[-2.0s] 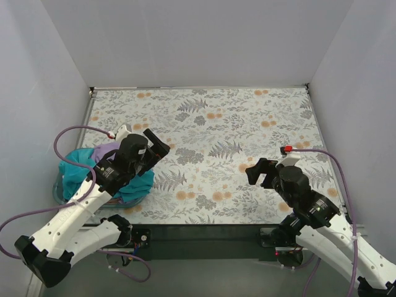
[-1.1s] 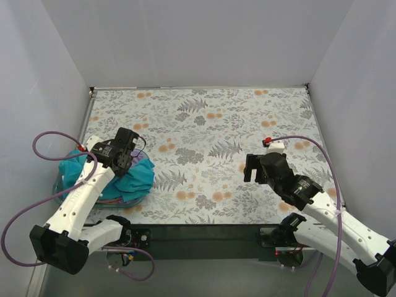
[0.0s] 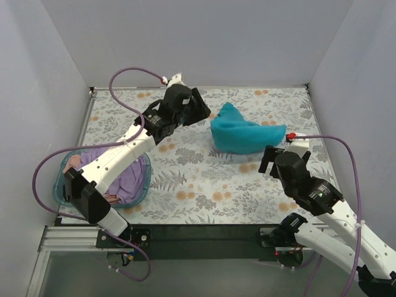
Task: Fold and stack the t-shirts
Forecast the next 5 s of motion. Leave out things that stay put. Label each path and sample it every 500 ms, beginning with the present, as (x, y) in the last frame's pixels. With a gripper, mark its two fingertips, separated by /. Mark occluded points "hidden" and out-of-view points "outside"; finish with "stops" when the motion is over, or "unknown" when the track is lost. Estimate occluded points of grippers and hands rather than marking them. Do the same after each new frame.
teal t-shirt: (243, 132) (249, 148) (249, 148) (251, 148) (245, 147) (233, 131) (229, 158) (226, 160) (227, 160) (231, 159) (237, 155)
robot's left gripper: (197, 115)/(209, 110) (171, 157)/(189, 146) (197, 147)/(214, 139) (221, 144)/(223, 143) (218, 140)/(219, 139) (188, 99)/(189, 99) (190, 111)/(197, 107) (177, 142)/(195, 131) (168, 198)/(189, 189) (166, 202)/(186, 191) (167, 203)/(187, 193)
robot's right gripper: (263, 158)/(287, 162) (264, 163)/(287, 167) (279, 170)/(296, 181) (278, 167)/(288, 174) (283, 155)/(283, 155) (319, 116)/(319, 116) (289, 134)/(296, 137) (272, 154)/(291, 162) (252, 184)/(270, 189) (258, 174)/(258, 174) (271, 106)/(271, 106)

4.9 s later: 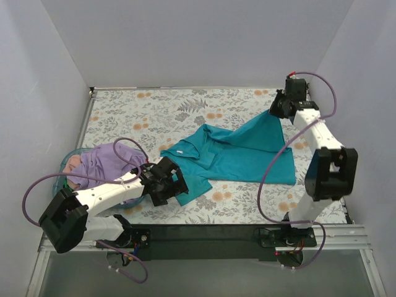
teal t-shirt: (237, 155) (236, 153) (236, 153) (236, 153) (233, 153) (240, 149) (242, 142) (235, 137) (225, 109) (223, 111) (222, 133)
robot's left gripper: (167, 202)/(187, 192) (168, 208)/(188, 198) (177, 204)/(191, 196) (187, 197)/(188, 196) (177, 196)/(178, 195) (183, 170)/(185, 169) (158, 103)/(159, 102) (157, 62)/(159, 61) (171, 27)/(173, 26) (161, 105)/(163, 105) (166, 173)/(167, 173)
robot's right gripper: (270, 112)/(270, 112) (273, 117)/(290, 125) (280, 158)/(298, 169) (284, 169)/(301, 181) (281, 176)/(289, 183) (291, 165)/(291, 165) (347, 109)/(347, 109) (331, 84)/(331, 84) (319, 65)/(319, 65) (288, 130)/(288, 130) (271, 181)/(271, 181)

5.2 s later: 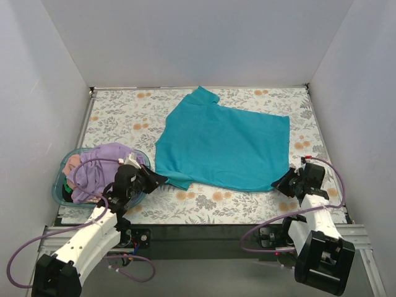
teal t-shirt: (222, 145) (220, 147) (220, 148) (222, 145) (223, 140) (223, 136) stops
robot's left gripper: (166, 178)/(167, 178) (166, 189)/(167, 188) (166, 191)/(167, 190) (168, 181)/(169, 180) (176, 154)/(177, 153) (183, 135)/(184, 134) (184, 126)/(185, 125) (174, 129)/(191, 117) (173, 145)/(189, 133) stops
robot's right gripper: (273, 184)/(273, 184) (276, 182)/(276, 182) (275, 189)/(276, 189) (278, 184)/(278, 184) (280, 172)/(281, 172) (282, 159)/(282, 159) (280, 151)/(281, 152) (275, 143)/(289, 154) (262, 148)/(277, 157) (265, 129)/(280, 139) (266, 142)/(282, 151)

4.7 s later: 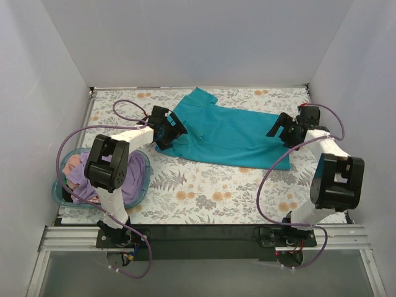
teal t-shirt: (224, 134) (224, 134) (223, 149) (223, 164) stops
blue plastic basket of clothes: (101, 178) (101, 178) (98, 181) (94, 184) stops
robot's left gripper: (171, 146)/(186, 133) (173, 142)/(187, 129) (164, 165)/(178, 150) (163, 179)/(179, 164) (178, 133)/(196, 120) (184, 115)/(198, 108) (185, 115)/(197, 112) (189, 115)/(193, 115) (191, 117)/(192, 117) stops
robot's right gripper: (268, 135)/(283, 144) (262, 148)/(277, 156) (265, 159)/(280, 170) (271, 174)/(286, 186) (278, 141)/(296, 152) (278, 137)/(295, 147) (277, 139)/(294, 148) (277, 140)/(293, 150) (277, 140)/(292, 149) (281, 138)/(287, 142) (285, 141)/(285, 141)

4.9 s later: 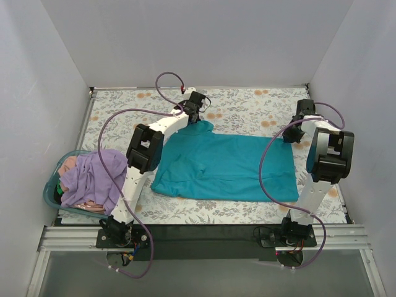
teal t-shirt: (223, 166) (223, 166) (225, 169) (225, 174) (225, 175) (225, 175) (225, 176) (226, 163) (219, 161) (216, 161) (215, 161)
robot's left gripper: (189, 119)/(191, 119) (186, 121)/(187, 121) (180, 139)/(181, 139) (174, 154)/(176, 153) (172, 168)/(174, 168) (161, 179)/(179, 169) (173, 174)/(191, 165) (181, 142)/(197, 131) (194, 110)/(208, 100) (205, 107)/(216, 97) (203, 113)/(217, 103)
robot's right gripper: (285, 141)/(285, 141) (285, 138)/(285, 138) (285, 150)/(285, 150) (288, 156)/(288, 156) (288, 165)/(288, 165) (278, 164)/(297, 174) (260, 159)/(277, 165) (253, 168)/(270, 174) (227, 193)/(240, 195) (216, 207)/(230, 205) (218, 190)/(234, 187)

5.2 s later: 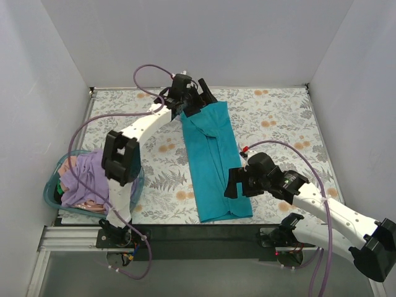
teal t-shirt: (215, 161) (215, 161) (215, 161) (215, 161) (214, 161) (211, 150) (211, 140) (210, 136) stops
robot's left gripper: (201, 111)/(217, 101) (187, 202)/(208, 196) (188, 216)/(205, 211) (197, 221)/(204, 219) (202, 219)/(203, 218) (205, 194)/(206, 194) (202, 159)/(204, 158) (198, 145)/(199, 144) (186, 147)/(203, 135) (183, 159)/(201, 149) (188, 175)/(198, 169)
robot's right gripper: (225, 194)/(242, 191) (237, 207)/(256, 206) (244, 215)/(254, 215) (242, 216)/(247, 216) (244, 216)/(245, 216) (236, 185)/(236, 185) (231, 147)/(231, 147) (226, 133)/(226, 133) (221, 129)/(232, 131) (226, 149)/(243, 150) (233, 159)/(245, 163)

